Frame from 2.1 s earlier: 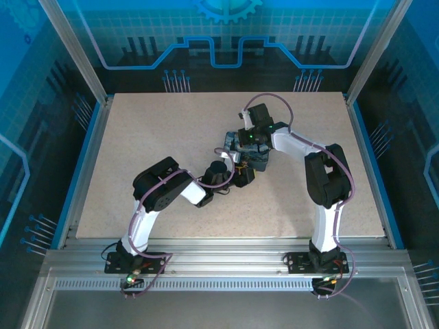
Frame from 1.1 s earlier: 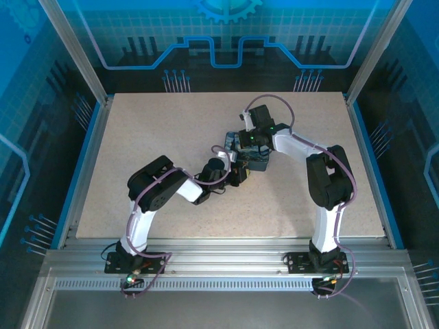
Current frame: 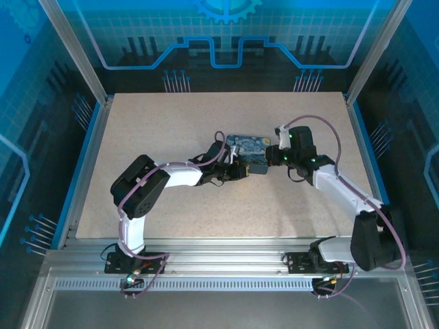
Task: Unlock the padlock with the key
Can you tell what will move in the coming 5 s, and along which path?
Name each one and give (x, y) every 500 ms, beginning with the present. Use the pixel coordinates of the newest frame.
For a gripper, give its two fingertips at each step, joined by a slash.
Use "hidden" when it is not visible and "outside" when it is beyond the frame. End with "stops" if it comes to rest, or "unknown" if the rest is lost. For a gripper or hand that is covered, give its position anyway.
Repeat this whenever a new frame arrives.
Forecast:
small metal key: hidden (263, 169) (262, 173) (265, 168) (272, 160) (263, 167) (259, 167) stops
robot's left gripper: (245, 173)/(246, 173) (251, 165)/(252, 165) (251, 165)/(252, 164) (252, 163)/(253, 162) (252, 163)/(253, 162) stops
robot's right gripper: (267, 151)/(267, 151) (266, 171)/(266, 171) (265, 175)/(266, 175) (266, 170)/(266, 170) (276, 164)/(276, 164) (264, 170)/(264, 170) (260, 170)/(260, 170) stops

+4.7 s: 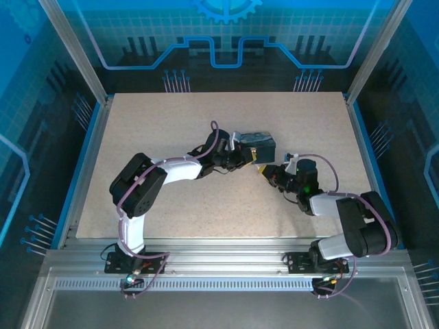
small blue padlock: (255, 157) (255, 157) (254, 156) (253, 155) (251, 152) (250, 149) (249, 154) (248, 157) stops
small metal key: (259, 167) (258, 166) (257, 163) (256, 161) (254, 157) (252, 155) (252, 158) (251, 162) stops
robot's left gripper: (253, 159)/(254, 159) (254, 159)/(254, 159) (253, 158)/(254, 157) (251, 154)/(252, 154) (250, 152)/(251, 151) (249, 148)/(250, 148) (248, 151)/(249, 150) (246, 157)/(247, 157) stops
robot's right gripper: (260, 169)/(260, 170) (260, 168)/(260, 168) (260, 166)/(260, 166) (257, 163)/(257, 163) (255, 159)/(255, 160) (254, 156)/(254, 156) (253, 158)/(253, 159) (252, 164)/(252, 164) stops

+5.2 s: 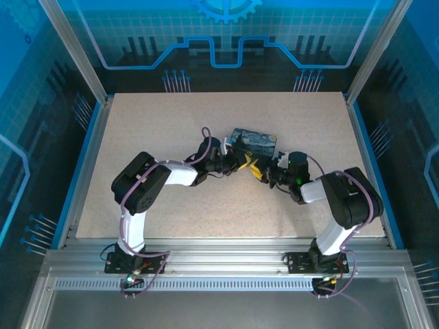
blue patterned tin box: (253, 147) (256, 151) (258, 154) (258, 154) (258, 153) (259, 153) (258, 154) (257, 155) (257, 156) (256, 158) (254, 160)
robot's left gripper: (248, 162)/(249, 161) (251, 166)/(252, 166) (251, 168)/(251, 167) (251, 168)/(251, 167) (251, 167)/(252, 166) (252, 165)/(252, 165) (250, 167)/(251, 166) (240, 176)/(244, 171) (232, 173)/(237, 168) (224, 168)/(229, 163) (225, 148)/(232, 144)
robot's right gripper: (251, 164)/(252, 168) (262, 168)/(266, 171) (257, 176)/(263, 176) (252, 174)/(261, 172) (251, 172)/(259, 170) (252, 171)/(256, 170) (253, 172)/(254, 172) (250, 181)/(250, 180) (252, 183)/(252, 183) (252, 184)/(252, 184) (251, 187)/(252, 186)

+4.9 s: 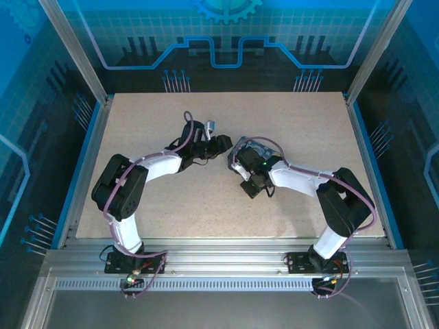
robot's left gripper: (225, 148)/(232, 144) (224, 152)/(231, 148) (221, 163)/(228, 159) (214, 173)/(221, 168) (208, 180)/(216, 175) (194, 178)/(206, 172) (176, 180)/(194, 170) (172, 182)/(190, 171) (173, 182)/(192, 173) (165, 170)/(187, 163) (145, 157)/(169, 152)
robot's right gripper: (251, 187)/(251, 186) (252, 186)/(252, 186) (248, 184)/(248, 183) (247, 187)/(247, 186) (240, 184)/(240, 184) (230, 183)/(230, 183) (217, 201)/(217, 200) (215, 201)/(219, 195) (225, 189)/(243, 174) (272, 161)/(298, 158) (301, 162)/(327, 165)

